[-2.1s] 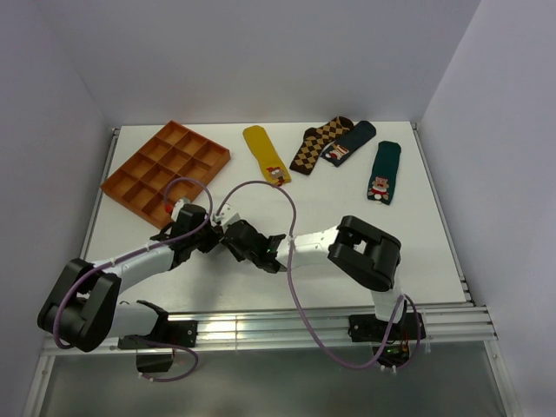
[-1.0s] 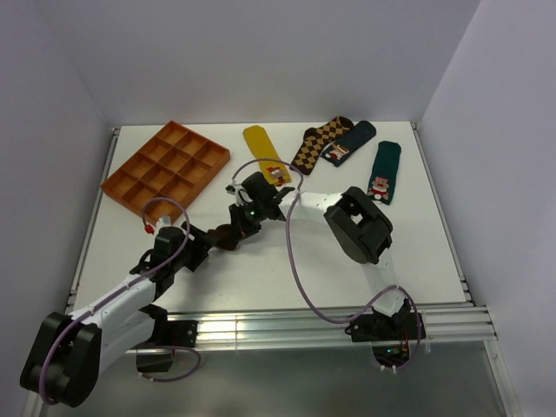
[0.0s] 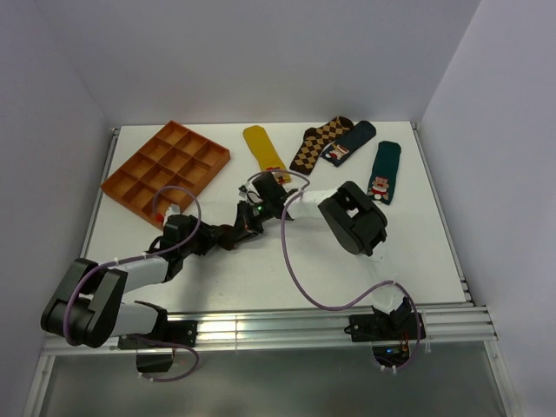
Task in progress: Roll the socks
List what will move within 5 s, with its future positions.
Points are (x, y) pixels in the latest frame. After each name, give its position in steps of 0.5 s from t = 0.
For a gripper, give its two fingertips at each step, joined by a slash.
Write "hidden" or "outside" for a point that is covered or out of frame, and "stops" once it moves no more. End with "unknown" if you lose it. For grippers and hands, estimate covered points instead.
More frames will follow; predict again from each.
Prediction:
rolled dark brown sock: (226, 236) (228, 236) (226, 235) hidden hidden (228, 235) (229, 234) (229, 231) (230, 230) (231, 230) (235, 228)
robot's left gripper: (218, 238)/(222, 231) (222, 235)/(224, 233) (221, 235)/(223, 233) (222, 235)/(224, 234) (222, 236)/(224, 234) (215, 243)/(227, 232) (211, 244)/(225, 230) (217, 242)/(228, 230) (224, 239)/(234, 227) (227, 236)/(236, 225) (231, 231)/(240, 219)
robot's right gripper: (230, 243)/(230, 243) (233, 235)/(244, 232) (224, 246)/(235, 234) (225, 254)/(233, 242) (231, 245)/(231, 245) (231, 244)/(231, 244) (236, 238)/(236, 238) (236, 238)/(236, 238) stops

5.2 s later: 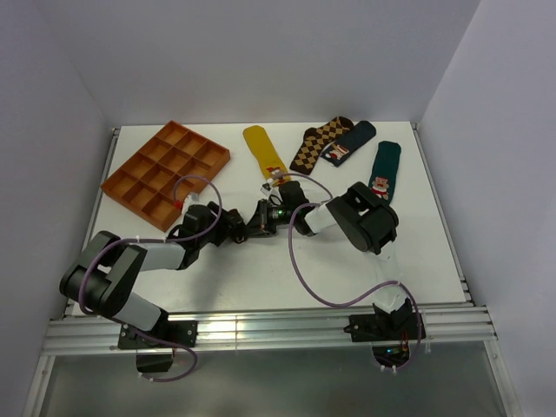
rolled dark brown sock: (236, 227) (241, 225) (249, 222) (249, 223) (249, 224) (250, 224) (249, 223) (248, 221) stops
robot's left gripper: (232, 230)/(241, 219) (238, 225)/(245, 219) (244, 222)/(252, 217) (244, 223)/(253, 219) (245, 225)/(253, 220) (246, 225)/(254, 221) (243, 227)/(254, 220) (238, 229)/(253, 219) (233, 227)/(248, 218) (234, 224)/(247, 215) (237, 221)/(249, 213)
robot's right gripper: (241, 236)/(241, 236) (244, 232)/(245, 233) (273, 226)/(284, 228) (274, 224)/(285, 225) (255, 225)/(264, 226) (255, 228)/(257, 229) (255, 228)/(255, 228) stops

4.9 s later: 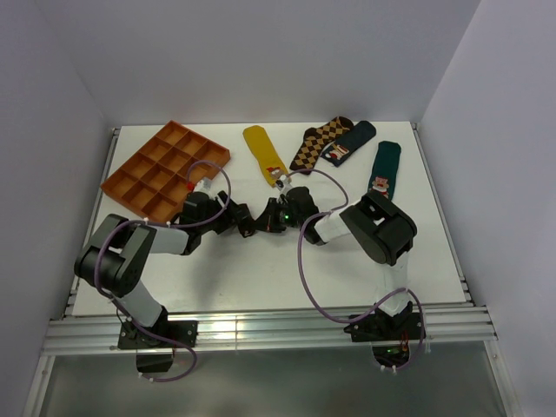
rolled dark brown sock: (245, 221) (243, 222) (234, 224) (187, 206) (126, 181) (113, 182) (112, 175) (118, 179) stops
robot's left gripper: (236, 221)/(248, 213) (241, 219)/(245, 217) (237, 221)/(239, 220) (194, 178)/(197, 176) (116, 174)/(120, 172) (106, 175)/(109, 174) (106, 160)/(110, 160) (114, 172)/(118, 172) (116, 177)/(119, 176) stops
robot's right gripper: (252, 227)/(252, 227) (251, 227)/(251, 227) (265, 220)/(279, 219) (303, 214)/(320, 210) (307, 220)/(328, 214) (307, 224)/(327, 218) (304, 224)/(323, 218) stops

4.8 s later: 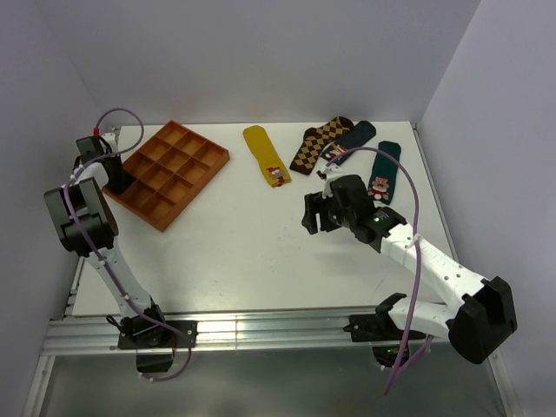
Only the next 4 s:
robot's left gripper: (119, 182)/(122, 182) (115, 179)/(119, 178) (107, 179)/(120, 176) (105, 169)/(114, 166) (111, 177)/(118, 175) (102, 165)/(114, 160) (43, 100)/(71, 88) (41, 167)/(83, 151) (35, 233)/(71, 209)
robot's right gripper: (303, 222)/(322, 216) (303, 222)/(322, 216) (303, 222)/(322, 216) (303, 222)/(322, 216) (303, 222)/(322, 216) (304, 221)/(322, 215) (325, 208)/(350, 203) (399, 201)/(432, 208) (439, 218)/(472, 231)

